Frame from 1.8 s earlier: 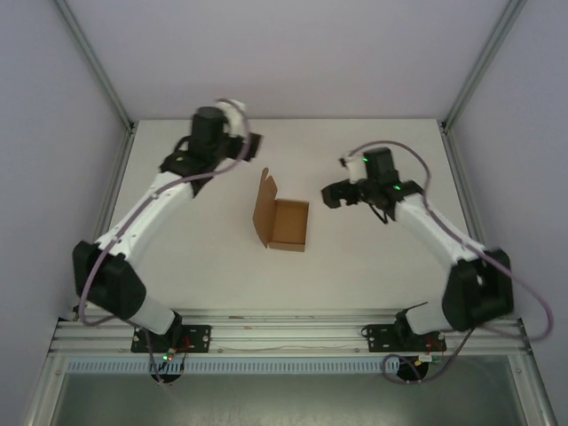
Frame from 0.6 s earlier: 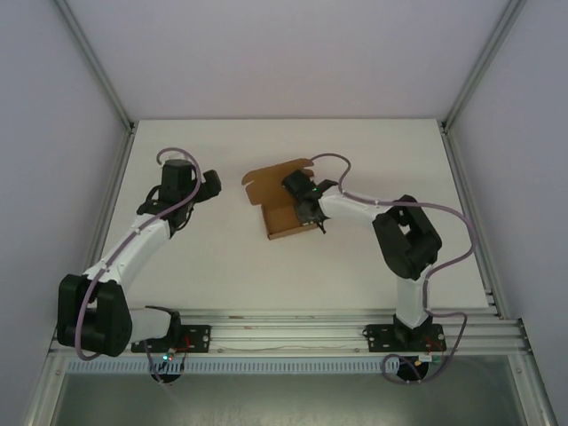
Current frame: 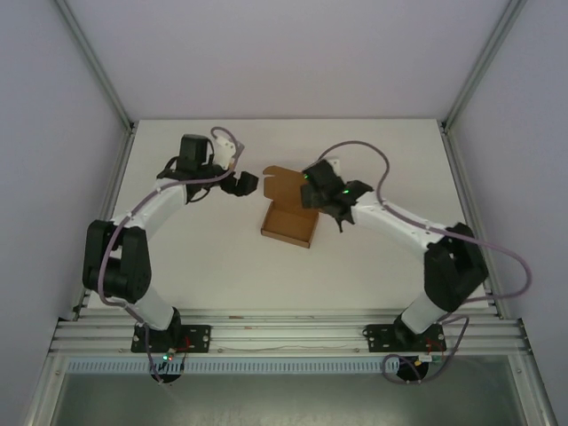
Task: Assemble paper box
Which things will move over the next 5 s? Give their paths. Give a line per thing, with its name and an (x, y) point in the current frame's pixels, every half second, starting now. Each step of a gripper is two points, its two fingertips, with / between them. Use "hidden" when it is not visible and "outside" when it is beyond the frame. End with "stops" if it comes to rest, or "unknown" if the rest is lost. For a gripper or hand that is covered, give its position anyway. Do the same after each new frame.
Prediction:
brown cardboard box: (291, 208) (294, 206) (295, 208) (299, 187) (298, 178) (297, 177) (295, 189) (290, 194) (288, 197) (290, 199) (291, 201)
robot's left gripper: (239, 166)/(259, 179) (273, 172)/(278, 192) (274, 188)/(274, 189) (278, 167)/(279, 167) (281, 157)/(282, 157) (284, 164)/(285, 164) (277, 180)/(292, 181) (256, 167)/(286, 166) (262, 180)/(283, 174) (269, 189)/(280, 186) (271, 189)/(276, 188)
robot's right gripper: (305, 198)/(334, 188) (309, 188)/(322, 177) (314, 194)/(318, 190) (319, 173)/(320, 173) (315, 165)/(316, 165) (316, 171)/(317, 171) (315, 182)/(316, 182) (310, 186)/(310, 186) (305, 197)/(309, 195) (306, 213)/(325, 204) (314, 206)/(342, 202)

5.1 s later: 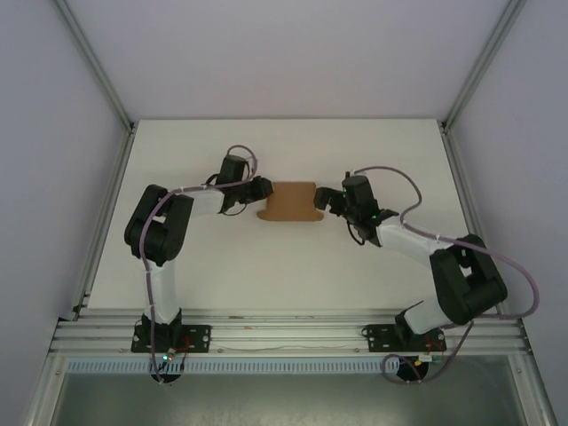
brown cardboard box: (291, 201) (284, 202) (283, 201) (290, 193) (299, 203) (301, 200) (302, 199) (301, 211) (300, 219) stops
robot's left gripper: (270, 189)/(275, 188) (267, 189)/(268, 188) (265, 190)/(268, 188) (255, 156)/(278, 171) (284, 188)/(290, 222) (283, 190)/(287, 216) (285, 195)/(287, 208) (285, 208)/(286, 220) (285, 215)/(284, 226) stops
robot's right gripper: (314, 198)/(342, 197) (295, 192)/(314, 197) (287, 191)/(294, 195) (298, 183)/(304, 190) (309, 190)/(313, 202) (309, 193)/(313, 205) (309, 182)/(320, 211) (364, 164)/(393, 166) (326, 205)/(341, 183) (323, 209)/(326, 203) (318, 202)/(319, 202)

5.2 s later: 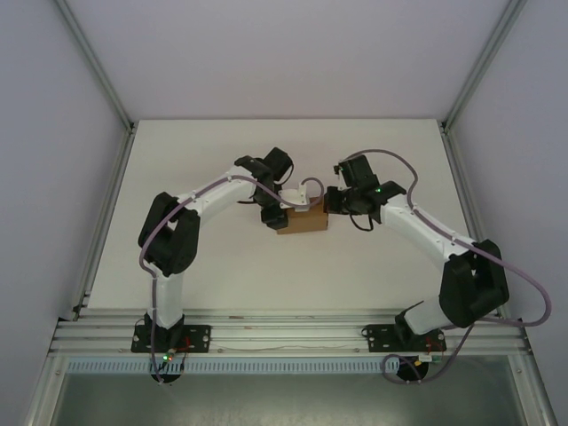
robot's left gripper: (286, 212)/(287, 225) (287, 211)/(288, 223) (288, 210)/(289, 222) (290, 194)/(295, 222) (272, 192)/(281, 205) (277, 201)/(278, 202) (281, 204)/(281, 204) (280, 203)/(281, 203) (281, 208)/(282, 208) (285, 209)/(286, 210) (283, 209)/(288, 211)
robot's right gripper: (320, 203)/(320, 203) (322, 203)/(322, 203) (323, 203)/(324, 203) (323, 205)/(323, 205) (323, 206)/(323, 206) (323, 207)/(323, 207) (322, 211)/(322, 211) (321, 213)/(321, 213) (320, 214)/(323, 213) (311, 210)/(334, 204) (323, 212)/(334, 211)

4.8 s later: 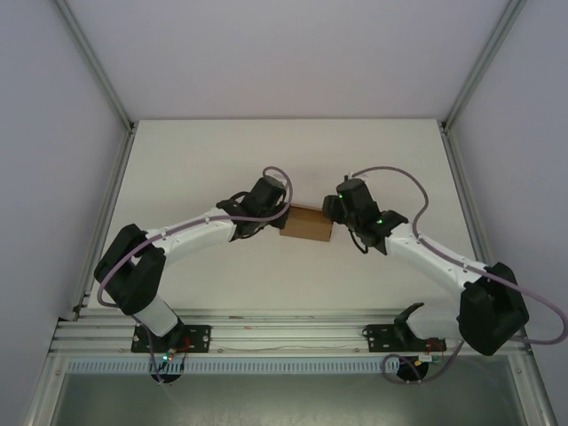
robot's left gripper: (285, 209)/(286, 209) (276, 212)/(294, 221) (270, 198)/(295, 206) (279, 216)/(289, 217) (284, 216)/(289, 216) (284, 214)/(288, 214) (278, 212)/(289, 212) (235, 171)/(264, 170) (195, 220)/(225, 214) (187, 214)/(218, 207) (185, 214)/(216, 206)
robot's right gripper: (323, 205)/(339, 204) (323, 212)/(329, 212) (323, 213)/(329, 213) (324, 218)/(335, 218) (330, 219)/(336, 219) (326, 224)/(330, 222) (319, 221)/(328, 216) (297, 219)/(312, 190) (303, 234)/(302, 212) (305, 213)/(304, 197) (306, 246)/(303, 214)

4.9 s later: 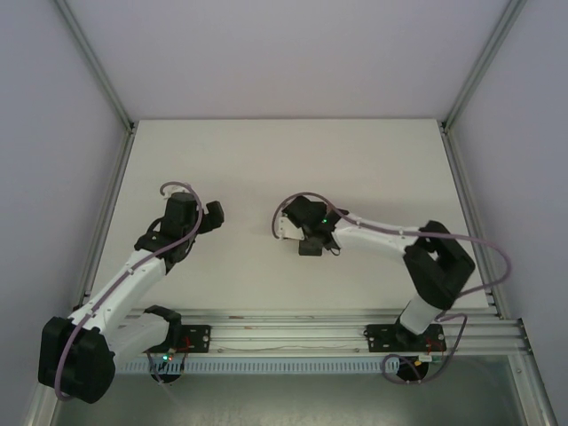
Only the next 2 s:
robot's left gripper: (186, 214)/(217, 207) (155, 202)/(187, 191) (160, 200)/(191, 193) stops
robot's right gripper: (306, 245)/(301, 214) (355, 198)/(387, 184) (379, 208)/(411, 208) (385, 193)/(415, 196) (384, 192)/(415, 195)

